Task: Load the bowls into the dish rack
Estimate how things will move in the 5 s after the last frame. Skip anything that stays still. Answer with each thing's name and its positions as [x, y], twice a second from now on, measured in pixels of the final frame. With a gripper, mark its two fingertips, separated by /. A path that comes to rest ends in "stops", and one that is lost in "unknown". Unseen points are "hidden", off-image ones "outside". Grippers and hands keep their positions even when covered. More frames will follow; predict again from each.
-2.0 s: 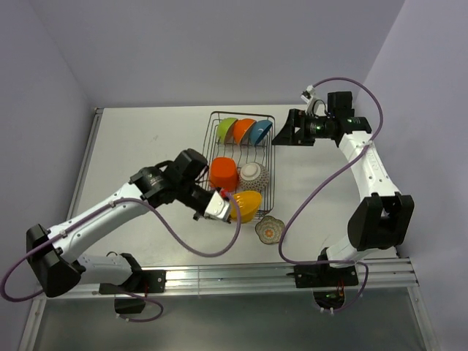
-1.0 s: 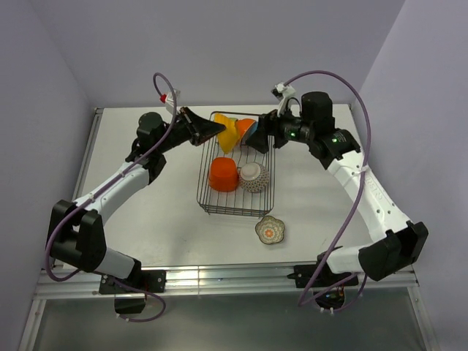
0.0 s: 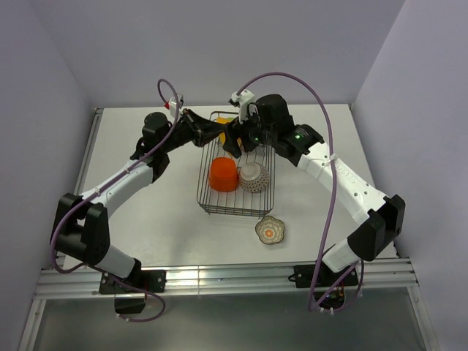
yellow bowl: [227, 136] [228, 137] [229, 137] [233, 151] [231, 174] [228, 185] [228, 188] [231, 190] [234, 191] [230, 190] [228, 192]
robot's left gripper: [227, 127]/[227, 127] [227, 127]/[227, 127] [227, 129]/[228, 127] [216, 131]/[218, 118] [185, 124]/[190, 108] [185, 125]/[190, 110] stops
robot's right gripper: [223, 147]/[239, 134] [223, 147]/[239, 134] [224, 147]/[238, 136] [228, 159]/[242, 148] [225, 184]/[236, 172] [226, 199]/[235, 184] [226, 200]/[233, 184] [229, 202]/[235, 186] [234, 203]/[238, 186] [230, 201]/[234, 184] [227, 203]/[231, 187]

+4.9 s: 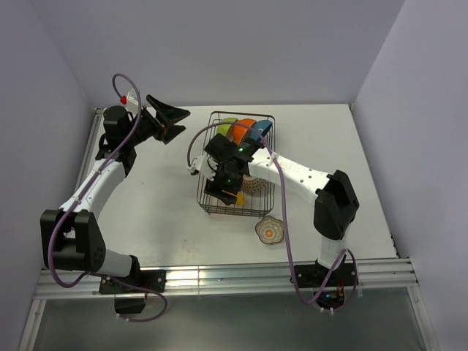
yellow bowl: [227, 192] [229, 198] [231, 198] [232, 198] [232, 198] [235, 198] [237, 198] [239, 198] [245, 199] [250, 200] [251, 200]
robot's left gripper: [184, 127]/[189, 112] [185, 128]/[189, 113] [185, 128]/[189, 113] [185, 128]/[190, 114] [183, 134]/[190, 122] [187, 153]/[197, 145] [190, 172]/[199, 166] [193, 180]/[201, 175] [202, 184]/[202, 184] stops
robot's right gripper: [227, 203]/[231, 187] [222, 204]/[229, 182] [223, 196]/[227, 184] [231, 184]/[237, 174] [222, 192]/[228, 182] [224, 191]/[230, 181] [224, 193]/[230, 183] [225, 194]/[231, 185] [229, 196]/[235, 187] [234, 196]/[239, 187] [236, 196]/[242, 187]

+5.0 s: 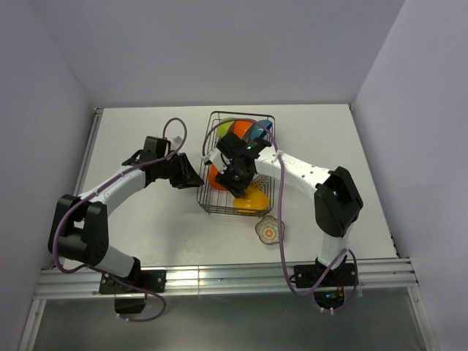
small flower-shaped patterned bowl: [270, 230] [270, 230] [270, 230] [270, 230] [270, 230] [270, 230] [270, 230] [276, 227] [284, 223] [288, 189] [242, 154]
robot's left gripper: [200, 184]/[203, 182] [195, 178]/[205, 172] [195, 177]/[206, 171] [195, 163]/[207, 158] [211, 157]/[221, 164] [251, 228]/[242, 242] [259, 231]/[250, 241] [262, 236]/[261, 238] [274, 236]/[274, 236] [285, 206]/[285, 206] [246, 164]/[246, 164]
robot's right gripper: [236, 197]/[242, 187] [235, 197]/[244, 182] [241, 184]/[253, 169] [280, 204]/[294, 192] [295, 196]/[309, 194] [301, 181]/[316, 183] [304, 183]/[320, 186] [306, 183]/[322, 187] [319, 167]/[332, 172] [324, 154]/[334, 159] [278, 146]/[291, 148]

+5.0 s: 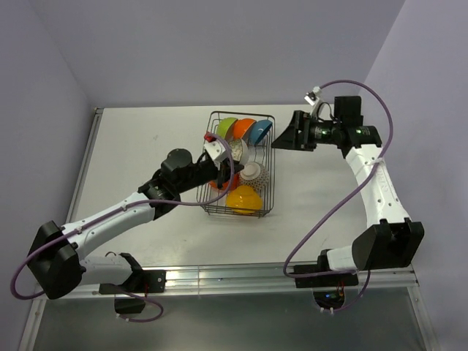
small flower-shaped patterned bowl: [238, 151] [230, 149] [227, 146] [227, 147] [227, 148] [227, 148] [226, 152] [225, 158] [221, 173] [221, 181] [224, 186]
robot's left gripper: [243, 165]/[243, 165] [235, 159]/[235, 159] [234, 157]/[234, 157] [234, 158]/[234, 158] [231, 158]/[234, 161] [228, 158]/[237, 167] [221, 155]/[234, 169] [182, 139]/[194, 143] [189, 159]/[199, 158] [195, 168]/[203, 167] [200, 167]/[201, 167]
robot's right gripper: [272, 144]/[284, 146] [231, 144]/[243, 148] [226, 143]/[237, 148] [225, 143]/[233, 147] [225, 145]/[232, 149] [225, 145]/[232, 149] [227, 148]/[234, 150] [227, 154]/[234, 154] [219, 171]/[227, 166] [219, 180]/[227, 173] [222, 190]/[229, 181]

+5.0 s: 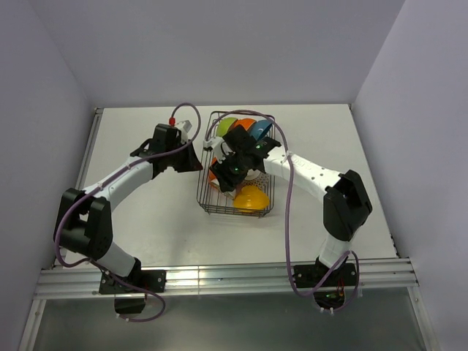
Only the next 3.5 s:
small flower-shaped patterned bowl: [224, 186] [222, 189] hidden hidden [215, 195] stops
robot's left gripper: [200, 167]/[201, 167] [201, 167]/[201, 167] [201, 167]/[201, 167] [201, 167]/[201, 167] [200, 166]/[201, 166] [198, 166]/[202, 166] [188, 148]/[208, 148] [178, 128]/[198, 128]
robot's right gripper: [222, 190]/[229, 181] [222, 197]/[228, 187] [221, 196]/[227, 185] [220, 199]/[227, 186] [216, 203]/[224, 187] [215, 199]/[226, 181] [233, 155]/[252, 141] [283, 145]/[305, 145]

